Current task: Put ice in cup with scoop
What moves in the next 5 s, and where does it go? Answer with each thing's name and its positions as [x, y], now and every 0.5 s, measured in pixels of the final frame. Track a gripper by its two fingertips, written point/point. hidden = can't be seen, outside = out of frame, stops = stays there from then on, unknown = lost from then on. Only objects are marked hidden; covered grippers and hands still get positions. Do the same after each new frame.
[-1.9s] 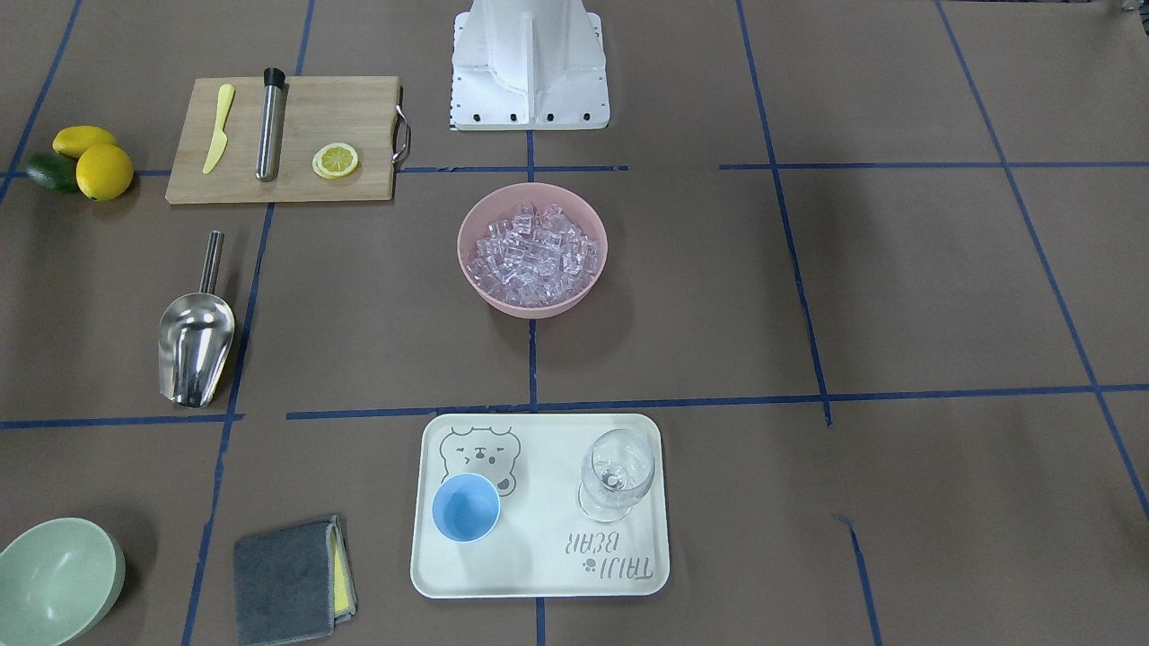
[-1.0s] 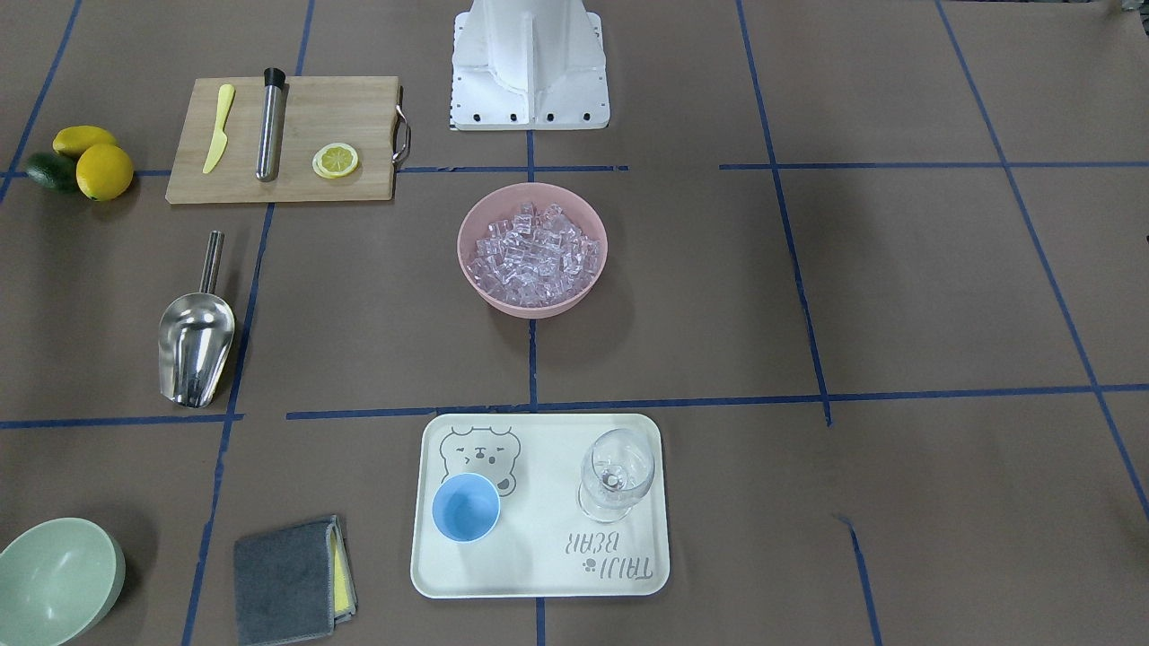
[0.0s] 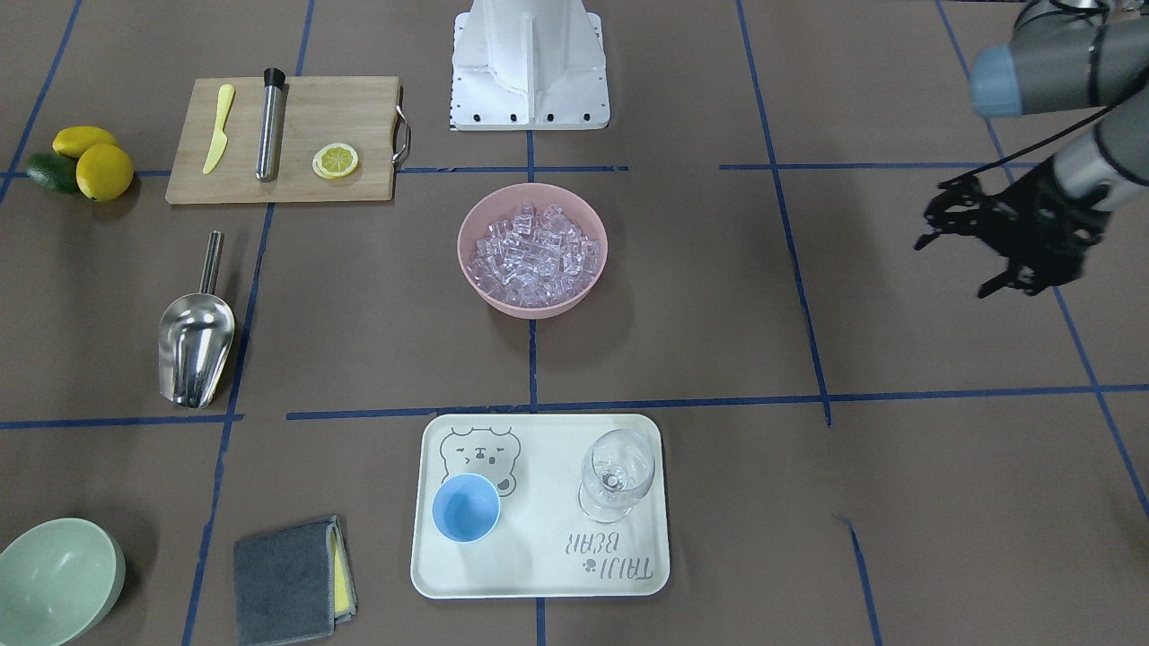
robot's left gripper: [961, 291]/[905, 246] [751, 282]/[722, 224] [670, 280]/[660, 223] [616, 273]/[608, 221] [606, 273]/[598, 222] stops
robot's right gripper: outside [43, 239]/outside [95, 217]/[22, 226] [149, 198]/[78, 204] [200, 185]/[130, 190] [220, 197]/[153, 198] [235, 232]/[170, 228] [244, 245]/[182, 239] [249, 251]/[196, 246] [241, 266]/[193, 261] [232, 266]/[185, 261]

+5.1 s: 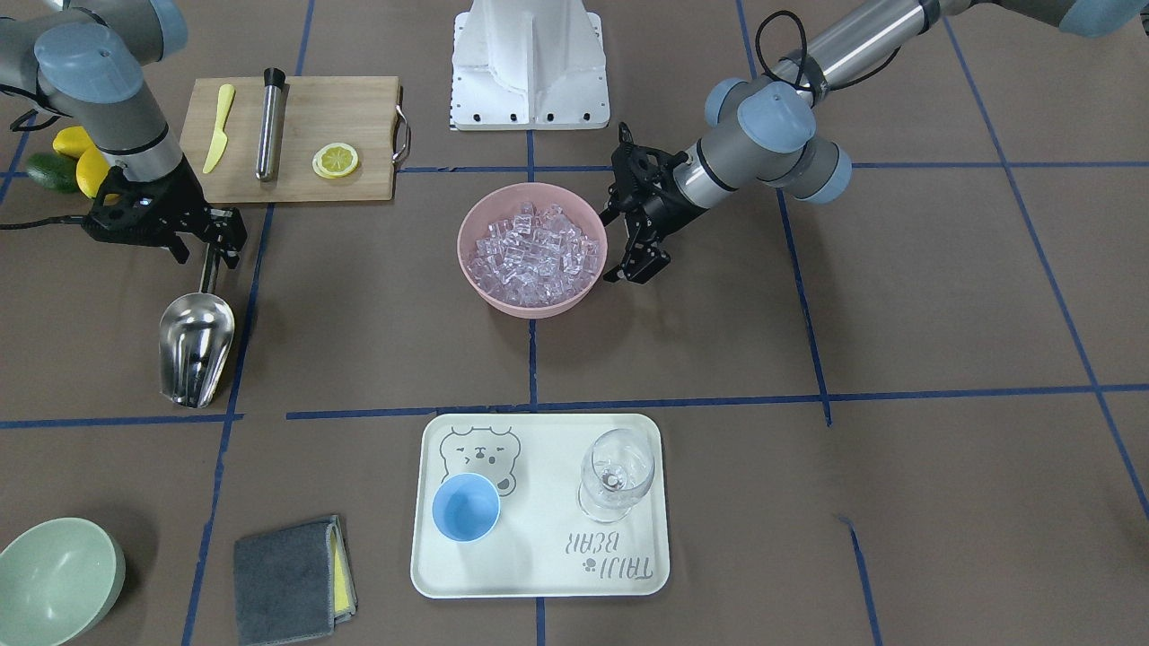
metal scoop: [198, 336] [193, 334] [191, 329] [204, 314] [254, 296] [351, 265] [433, 236] [442, 223] [451, 209] [457, 203] [462, 200]
robot's right gripper: [234, 264]/[188, 260] [240, 262]/[201, 259] [230, 256]/[215, 255] [234, 238]/[219, 239] [255, 220]/[240, 225] [332, 203]/[317, 210] [371, 162]/[358, 172] [350, 148]/[340, 158] [357, 149]/[350, 159] [379, 147]/[376, 158] [381, 140]/[378, 151]

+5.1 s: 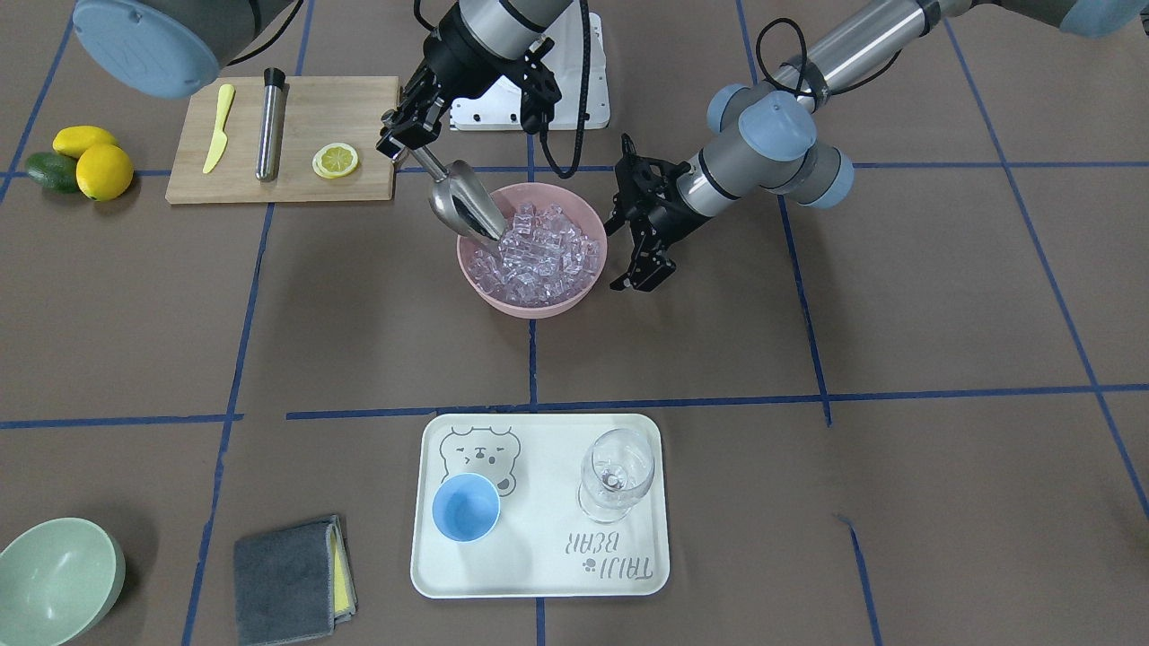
metal scoop: [463, 199] [479, 209] [496, 219] [509, 228] [512, 238] [515, 245] [519, 249] [521, 252] [521, 250] [514, 243] [489, 287]
small portion of clear ice cubes: [533, 255] [538, 255] [542, 255] [548, 256] [558, 261] [562, 266] [562, 269] [561, 271] [557, 270] [549, 265] [519, 318]
robot's right gripper: [386, 141]/[384, 152] [401, 148]/[399, 159] [421, 166]/[418, 178] [421, 188]/[419, 199] [416, 206]/[413, 217] [423, 218]/[419, 230] [429, 225]/[423, 236] [429, 222]/[423, 234] [434, 220]/[428, 233] [430, 204]/[423, 216] [422, 200]/[411, 211]

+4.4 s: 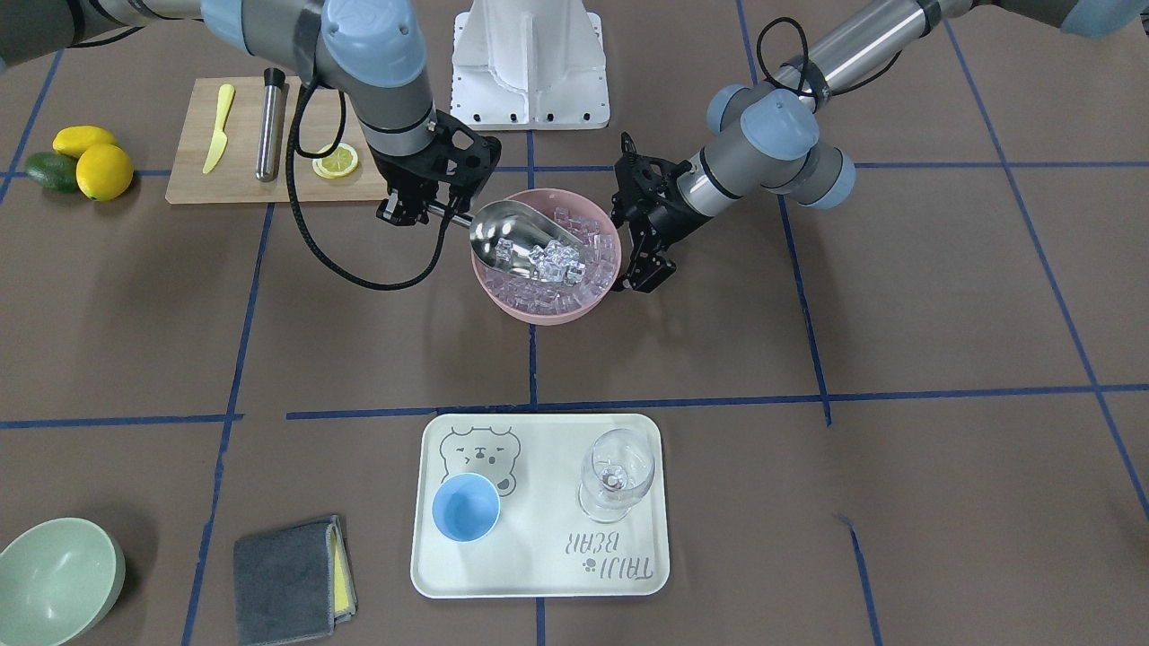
metal scoop: [517, 237] [492, 282] [468, 326] [443, 371] [444, 395] [447, 418] [447, 423] [447, 428] stops
small portion of clear ice cubes: [553, 258] [522, 311] [492, 364] [461, 417] [460, 442] [460, 465] [460, 470] [461, 475] [461, 481] [464, 497] [467, 510]
robot's right gripper: [430, 207]/[423, 219] [424, 199]/[414, 210] [404, 222]/[390, 230] [416, 270]/[400, 276] [430, 302]/[413, 307] [430, 303]/[412, 307] [422, 308]/[405, 312] [425, 294]/[407, 299] stops

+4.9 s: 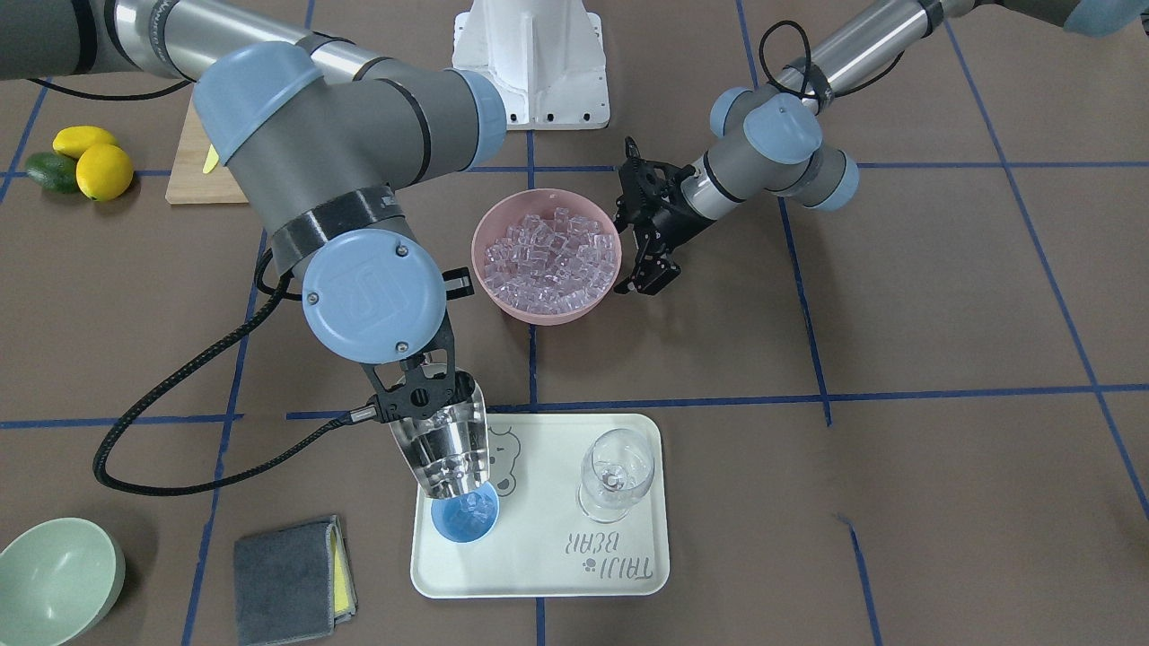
metal scoop: [443, 432] [447, 431] [451, 430] [390, 408] [267, 368] [195, 345] [163, 336] [146, 331] [158, 335] [169, 337] [175, 336]
robot's left gripper: [617, 291]/[605, 240] [617, 291]/[605, 240] [616, 291]/[604, 240] [616, 291]/[604, 240] [617, 291]/[604, 240] [632, 301]/[615, 250] [708, 328]/[681, 277] [826, 354]/[784, 307] [981, 342]/[922, 302] [1087, 334]/[1013, 302] [1107, 325]/[1031, 296]
robot's right gripper: [418, 293]/[400, 297] [428, 301]/[409, 305] [421, 296]/[403, 301] [390, 269]/[372, 275] [299, 244]/[281, 246] [201, 250]/[183, 250] [173, 249]/[156, 248] [184, 247]/[168, 247] [188, 259]/[173, 259] [199, 255]/[183, 255] [203, 253]/[188, 253]

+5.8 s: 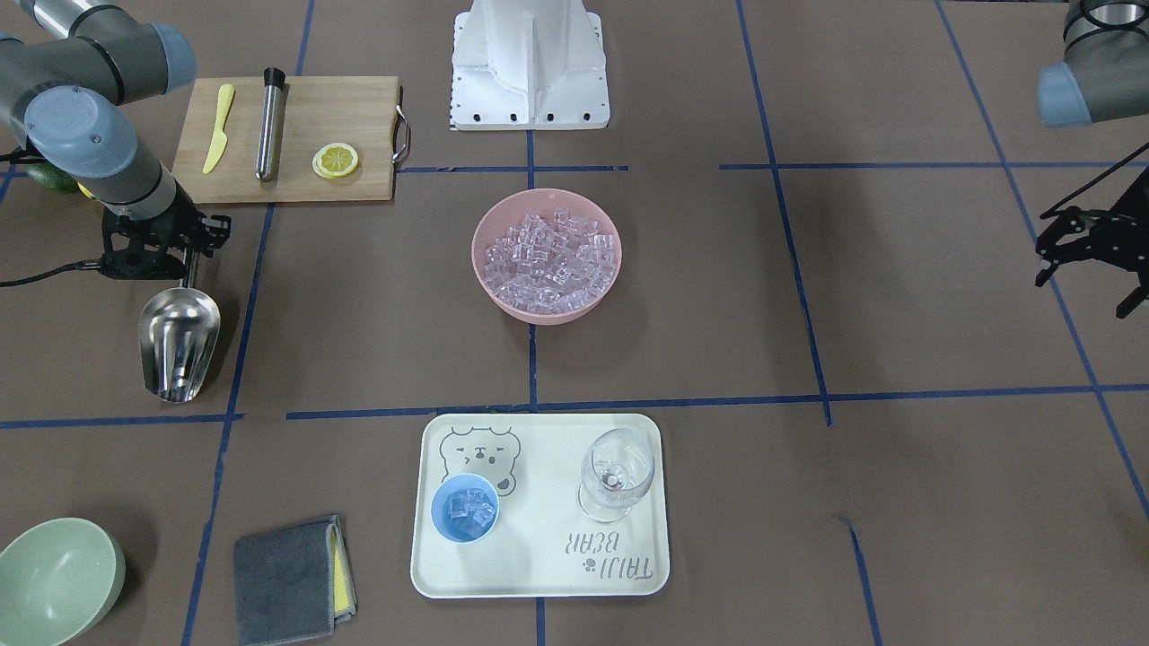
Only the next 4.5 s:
robot's left gripper: [1112, 312]/[1038, 283] [1135, 301]/[1061, 273] outside/[1113, 259] outside outside outside outside outside stops
robot's right gripper: [211, 251]/[196, 251] [229, 248]/[186, 248] [190, 249]/[120, 248] [60, 253]/outside outside outside outside outside outside outside

